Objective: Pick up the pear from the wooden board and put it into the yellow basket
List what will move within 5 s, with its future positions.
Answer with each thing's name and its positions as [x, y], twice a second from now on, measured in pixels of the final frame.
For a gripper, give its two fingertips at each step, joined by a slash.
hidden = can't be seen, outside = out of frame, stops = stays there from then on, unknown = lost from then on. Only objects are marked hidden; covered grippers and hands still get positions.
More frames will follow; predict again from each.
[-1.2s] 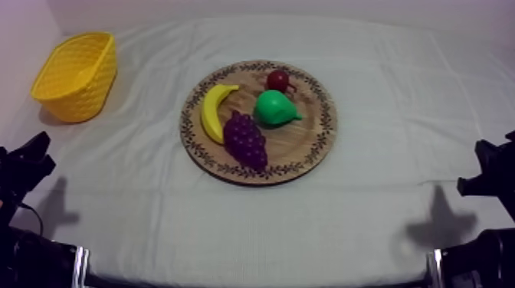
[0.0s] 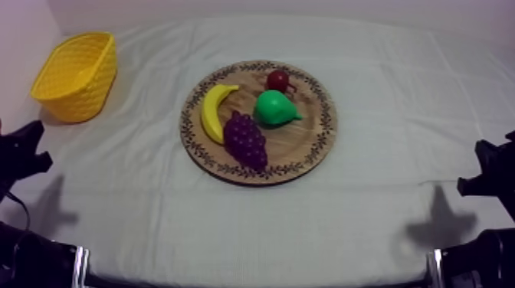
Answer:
robot's left gripper: [35, 127]/[35, 127] [20, 62]/[20, 62] outside outside outside [262, 41]/[263, 44] [258, 52]/[274, 86] [256, 55]/[280, 104] [260, 77]/[280, 119] [264, 90]/[281, 130] [264, 97]/[280, 132]

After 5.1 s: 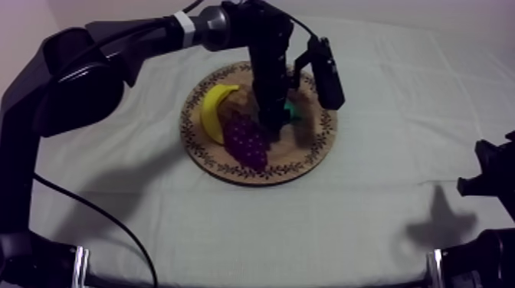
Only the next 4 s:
green pear: [276, 109] [268, 94] [227, 35] hidden [64, 21] [67, 43] [62, 87] [79, 82] [86, 75]
robot's left gripper: [264, 99]/[278, 131] [261, 95]/[275, 123] [218, 41]/[242, 69] outside [53, 18]/[80, 23] [55, 38]/[81, 43] [42, 33]/[74, 39] [15, 17]/[45, 18] outside/[0, 37]

